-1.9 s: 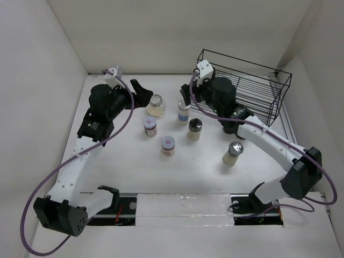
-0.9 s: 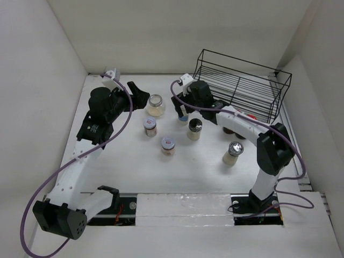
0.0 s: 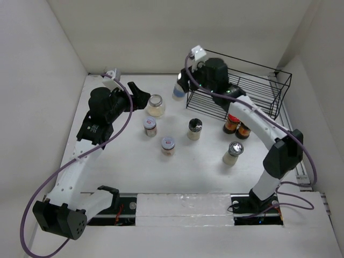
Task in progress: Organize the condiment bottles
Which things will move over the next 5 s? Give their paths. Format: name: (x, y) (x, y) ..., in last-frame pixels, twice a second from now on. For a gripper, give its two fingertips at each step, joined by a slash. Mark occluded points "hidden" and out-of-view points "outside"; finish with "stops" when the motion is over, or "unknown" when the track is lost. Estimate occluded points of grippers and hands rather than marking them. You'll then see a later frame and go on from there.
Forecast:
blue-label clear bottle: (181, 86) (215, 24) (214, 46) (211, 54) (209, 60) stops
red-lid sauce jar: (233, 121) (233, 121) (233, 121) (233, 121) (233, 121) (233, 121) (233, 121) (233, 121) (233, 121) (228, 122) (213, 104)
robot's right gripper: (179, 80)/(189, 74) (214, 16)/(228, 12) (213, 37)/(224, 34) (210, 44)/(221, 41) (205, 50)/(219, 47) (217, 52)/(229, 50) (230, 98)/(248, 98) (229, 106)/(247, 106) (226, 113)/(243, 112) (223, 117)/(237, 116) (207, 110)/(220, 106)

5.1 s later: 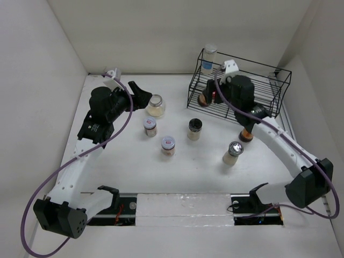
red-lid sauce jar: (209, 98) (219, 78) (229, 58) (227, 60) (223, 64) stops
red-lid sauce jar: (249, 130) (249, 130) (249, 130) (249, 130) (249, 130) (249, 130) (249, 130) (249, 130) (242, 117) (236, 81) (245, 56)
robot's right gripper: (204, 89)/(218, 86) (224, 34)/(240, 32) (226, 43)/(241, 41) (221, 54)/(234, 53) (217, 56)/(231, 54) (231, 53)/(244, 52) (248, 108)/(267, 113) (244, 121)/(262, 126) (238, 124)/(252, 126) (233, 56)/(249, 57) (241, 42)/(256, 43)

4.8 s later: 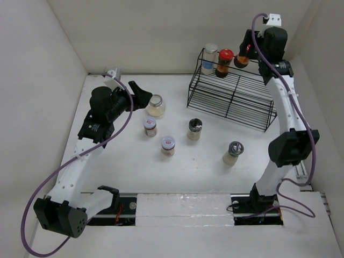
red-lid sauce jar: (245, 55) (245, 57) (242, 64) (240, 67) stops
silver-top glass shaker: (233, 154) (233, 154) (233, 154) (233, 154) (233, 154) (233, 154) (233, 154) (230, 147) (240, 97) (261, 65) (267, 61)
robot's right gripper: (241, 45)/(256, 46) (243, 45)/(257, 46) (237, 56)/(251, 56) (235, 60)/(248, 60) (238, 51)/(257, 51) (201, 108)/(216, 104) (225, 144)/(244, 144) (228, 149)/(242, 149) (215, 86)/(230, 85) (267, 45)/(283, 47) (262, 50)/(277, 51)

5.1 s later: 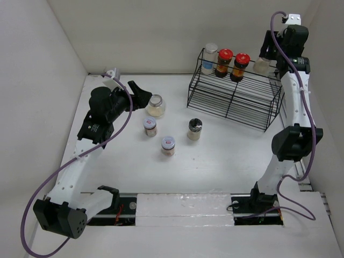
silver-top glass shaker: (266, 61) (257, 72) stops
black-top glass dispenser: (195, 130) (195, 130) (195, 130) (195, 130) (195, 130) (195, 130) (195, 130) (208, 97) (257, 68) (282, 64) (280, 64)
robot's right gripper: (262, 48)/(277, 49) (254, 61)/(268, 62) (251, 62)/(268, 63) (247, 69)/(250, 69) (191, 128)/(205, 119) (187, 130)/(201, 122) (188, 126)/(201, 120) (191, 112)/(203, 106) (279, 46)/(297, 49) (283, 50)/(298, 53) (277, 55)/(291, 58)

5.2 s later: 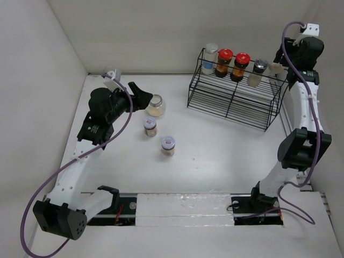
black-top glass dispenser: (279, 63) (280, 67) (278, 75) (275, 79) stops
small white-lid spice jar: (150, 127) (150, 127) (150, 127) (150, 127) (150, 127) (150, 127) (144, 125) stops
robot's left gripper: (137, 95)/(151, 94) (137, 95)/(151, 94) (137, 95)/(151, 94) (137, 95)/(151, 94) (136, 95)/(150, 94) (125, 96)/(138, 92) (124, 96)/(138, 92) (126, 97)/(140, 93) stops
robot's right gripper: (279, 53)/(293, 55) (279, 57)/(293, 59) (280, 60)/(294, 63) (272, 71)/(284, 73) (272, 61)/(284, 62) (165, 107)/(175, 96) (152, 112)/(163, 100) (151, 109)/(161, 99) (147, 108)/(157, 97) (144, 104)/(154, 94) (146, 104)/(155, 96)

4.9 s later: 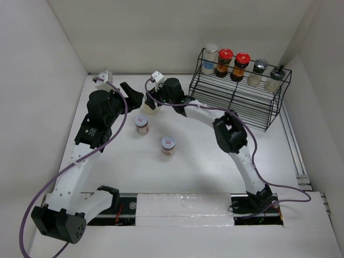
round glass jar: (150, 104) (169, 90) (206, 70) (211, 78) (209, 76) stops
small white-lid spice jar: (142, 124) (142, 124) (142, 124) (142, 124) (142, 124) (142, 124) (142, 124) (145, 124) (159, 118) (225, 74) (231, 89)
robot's left gripper: (129, 97)/(142, 93) (129, 97)/(142, 93) (129, 97)/(142, 94) (129, 98)/(143, 94) (129, 98)/(143, 94) (126, 97)/(142, 93) (110, 101)/(125, 90) (112, 101)/(127, 90) (113, 100)/(128, 90) (123, 99)/(139, 91) (125, 99)/(142, 92)
robot's right gripper: (145, 103)/(154, 95) (166, 80)/(176, 72) (202, 66)/(214, 61) (206, 72)/(218, 68) (202, 71)/(216, 66) (196, 76)/(199, 74) (145, 132)/(153, 120) (134, 126)/(140, 116) (147, 118)/(154, 110) (220, 65)/(232, 61) (224, 79)/(236, 78)

